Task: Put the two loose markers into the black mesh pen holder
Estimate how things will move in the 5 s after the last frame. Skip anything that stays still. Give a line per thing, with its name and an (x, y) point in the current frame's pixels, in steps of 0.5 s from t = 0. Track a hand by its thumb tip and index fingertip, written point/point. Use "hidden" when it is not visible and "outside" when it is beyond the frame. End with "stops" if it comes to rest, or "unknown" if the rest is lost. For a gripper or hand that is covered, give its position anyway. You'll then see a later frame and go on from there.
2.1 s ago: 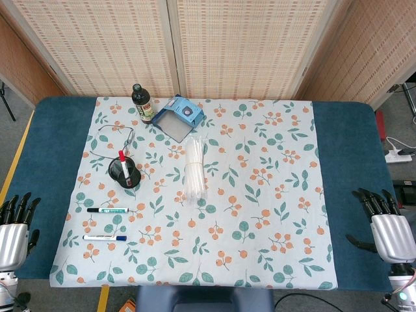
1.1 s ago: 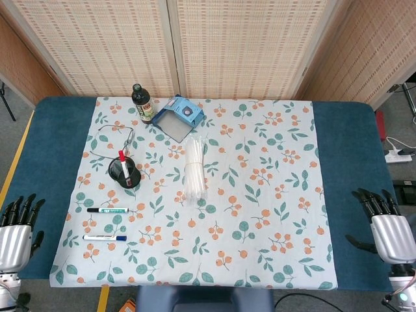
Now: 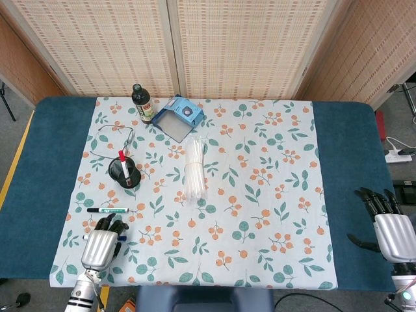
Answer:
white marker with blue cap: (105, 238) (105, 238) (105, 238) (104, 239) (104, 240) (99, 240) (104, 215) (123, 175) (128, 166) stops
left robot hand: (120, 243)/(127, 227) (114, 240)/(120, 225) (112, 241)/(116, 228) (113, 242)/(117, 230) (116, 243)/(119, 231) (112, 244)/(114, 233) (118, 220)/(120, 213) (133, 177)/(135, 168) (131, 163)/(135, 154) (127, 164)/(133, 149) (119, 191)/(126, 173)
right robot hand: (347, 234)/(354, 190) (347, 234)/(355, 190) (348, 234)/(355, 190) (348, 234)/(355, 191) (350, 235)/(356, 192) (348, 235)/(354, 196) (352, 233)/(359, 194) (358, 231)/(367, 192) (358, 230)/(367, 192) (356, 230)/(364, 192) (354, 232)/(362, 193)

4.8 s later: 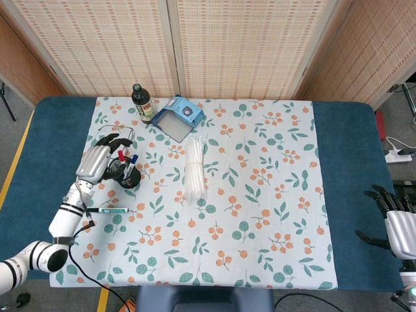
green marker with black cap: (108, 210) (108, 210) (108, 210) (108, 210) (108, 210) (106, 214) (98, 205) (112, 178) (119, 159) (128, 167) (133, 171)
left robot hand: (124, 165)/(132, 143) (112, 230)/(117, 218) (117, 222)/(121, 207) (119, 216)/(123, 201) (119, 214)/(121, 204) (119, 217)/(119, 206) (107, 208)/(111, 198) (118, 179)/(119, 167) (124, 160)/(125, 149) (130, 171)/(133, 158) (135, 176)/(142, 159)

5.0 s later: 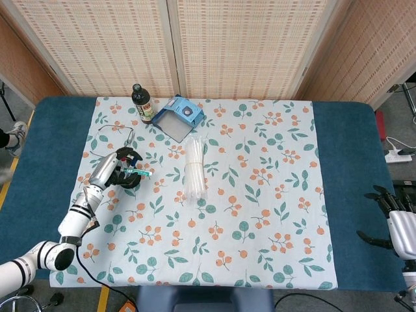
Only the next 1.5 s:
green marker with black cap: (133, 171) (124, 175) stops
left robot hand: (135, 176)/(142, 159) (107, 188)/(116, 171) (18, 226)/(24, 202) (16, 232)/(20, 209)
right robot hand: (357, 231)/(364, 195) (352, 233)/(358, 196) (346, 234)/(350, 196) (343, 233)/(346, 196)

